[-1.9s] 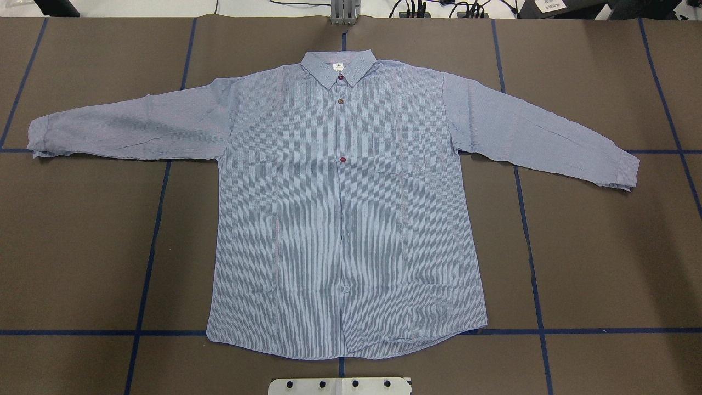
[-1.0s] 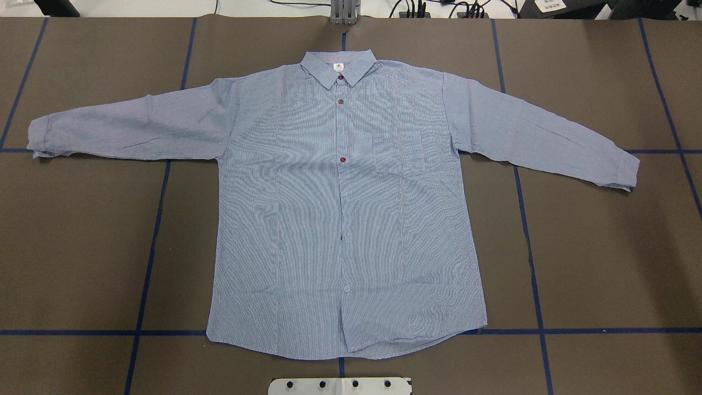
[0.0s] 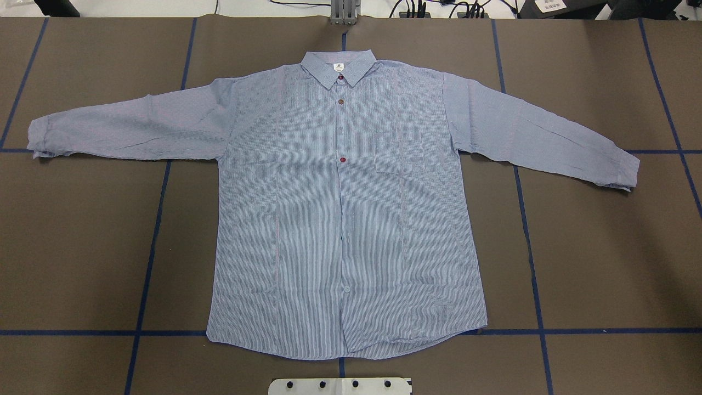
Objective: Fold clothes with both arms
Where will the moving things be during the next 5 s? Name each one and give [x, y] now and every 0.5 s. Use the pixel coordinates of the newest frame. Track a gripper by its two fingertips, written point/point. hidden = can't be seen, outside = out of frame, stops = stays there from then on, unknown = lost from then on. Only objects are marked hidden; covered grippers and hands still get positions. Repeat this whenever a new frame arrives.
light blue striped shirt: [341, 194] [341, 194] [341, 194] [341, 194] [341, 194] [341, 194] [341, 194] [335, 196] [329, 198] [323, 200] [320, 201]
robot's right gripper: outside [679, 172]/outside [637, 185]/[667, 163] [620, 187]/[645, 165] [622, 190]/[643, 170] [623, 190]/[641, 173] [628, 185]/[628, 184] [602, 156]/[602, 156] [508, 120]/[508, 120] [408, 91]/[408, 91] [344, 88]/[344, 88]

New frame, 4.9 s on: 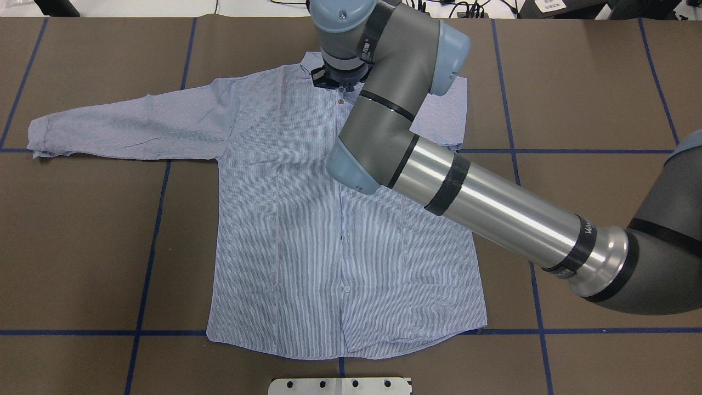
robot's right gripper: [349, 88]/[349, 88] [317, 86]/[318, 86] [300, 94]/[301, 93] [281, 104]/[287, 103] [261, 107]/[296, 101] [284, 111]/[323, 112] [298, 119]/[329, 130] [287, 122]/[318, 133] [266, 111]/[290, 120] [225, 108]/[249, 116] [219, 109]/[244, 118]

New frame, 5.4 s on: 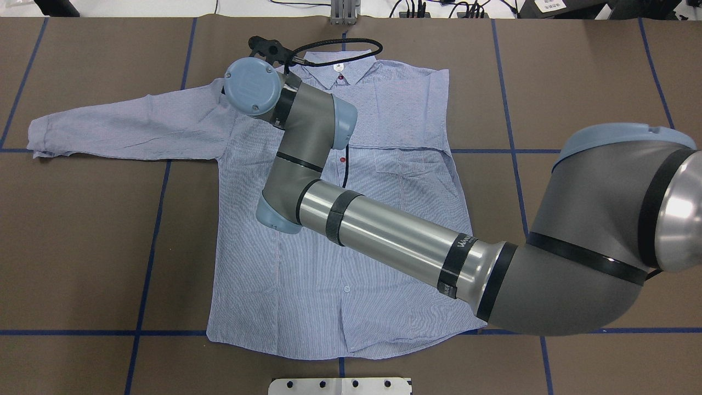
robot's left gripper: outside outside outside outside outside outside outside outside outside outside outside/[15, 108]
robot's right gripper: [250, 100]/[277, 110] [287, 111]/[312, 119] [297, 115]/[321, 121] [296, 118]/[315, 123] [293, 120]/[294, 120] [267, 120]/[269, 120] [229, 113]/[259, 121] [238, 99]/[273, 107] [271, 70]/[314, 77] [358, 56]/[404, 60] [503, 72]/[549, 67]

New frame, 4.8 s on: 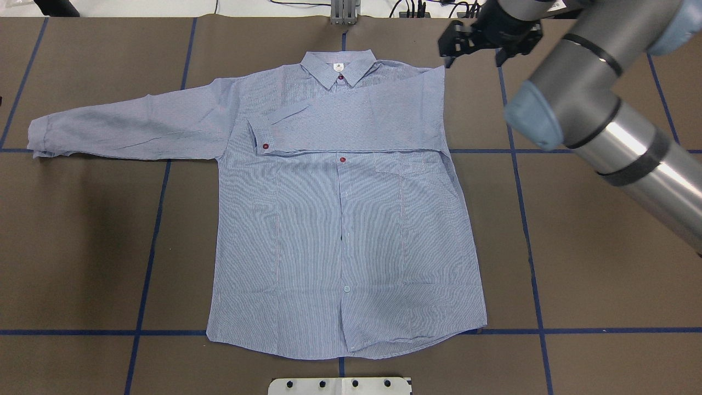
light blue striped shirt: [318, 202] [318, 202] [318, 202] [318, 202] [318, 202] [318, 202] [319, 202] [319, 202] [327, 203] [334, 205] [339, 207]
robot's left gripper: outside outside/[33, 120] [21, 136]/[50, 139] [18, 151]/[43, 153] [27, 154]/[40, 155] [33, 151]/[44, 152] [43, 150]/[43, 150] [67, 142]/[68, 142] [107, 101]/[107, 101] [192, 80]/[192, 80] [273, 65]/[274, 65]
robot's right gripper: [447, 64]/[493, 63] [562, 86]/[608, 77] [576, 91]/[621, 81] stops

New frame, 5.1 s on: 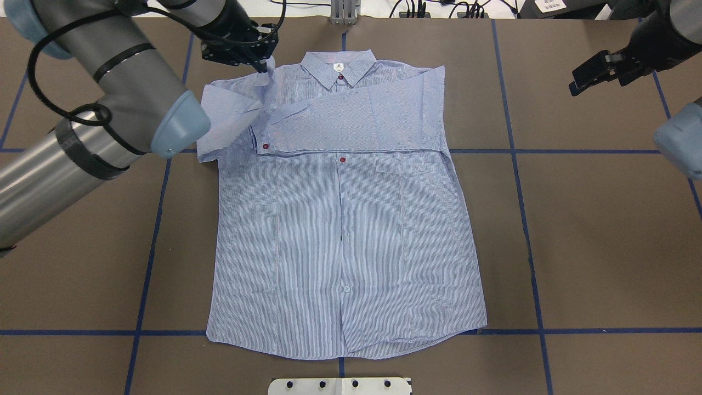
robot's left gripper: [285, 63]/[286, 62] [339, 88]/[340, 88] [377, 114]/[378, 114] [399, 138]/[421, 130] [399, 153]/[442, 143] [332, 176]/[374, 174] [229, 207]/[271, 212] [175, 247]/[215, 251] [186, 291]/[223, 291] [201, 306]/[223, 306] [206, 322]/[226, 322]
robot's right gripper: [573, 91]/[618, 81] [573, 91]/[618, 82] [573, 92]/[618, 82] [572, 92]/[617, 83] [541, 107]/[586, 102] [479, 150]/[524, 151] [453, 225]/[499, 229] [457, 270]/[503, 275] stops

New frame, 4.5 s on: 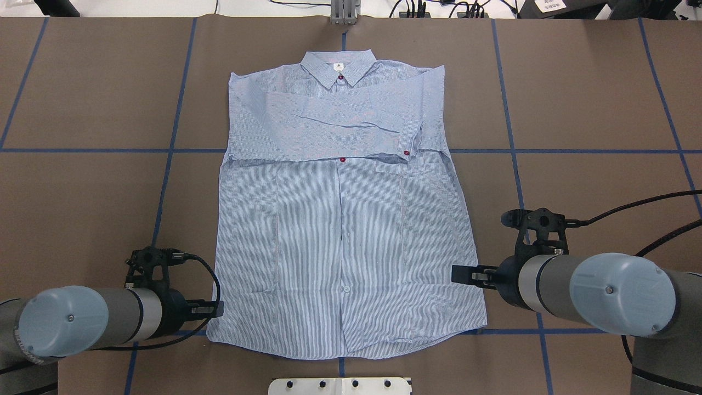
robot's left gripper: [202, 308]/[223, 307] [206, 322]/[226, 322] [206, 327]/[225, 327] [211, 328]/[221, 328] [216, 327]/[216, 327] [218, 326]/[218, 326] [217, 324]/[217, 324] [216, 324]/[216, 324] [216, 324]/[216, 324] [216, 324]/[216, 324] [215, 331]/[215, 331]
robot's right gripper: [458, 273]/[504, 278] [458, 274]/[504, 278] [457, 274]/[503, 279] [458, 275]/[503, 279] [463, 280]/[509, 285] [484, 292]/[526, 298] [477, 305]/[507, 311] [473, 316]/[496, 321] [473, 324]/[489, 327] [479, 326]/[479, 326] [475, 327]/[475, 327]

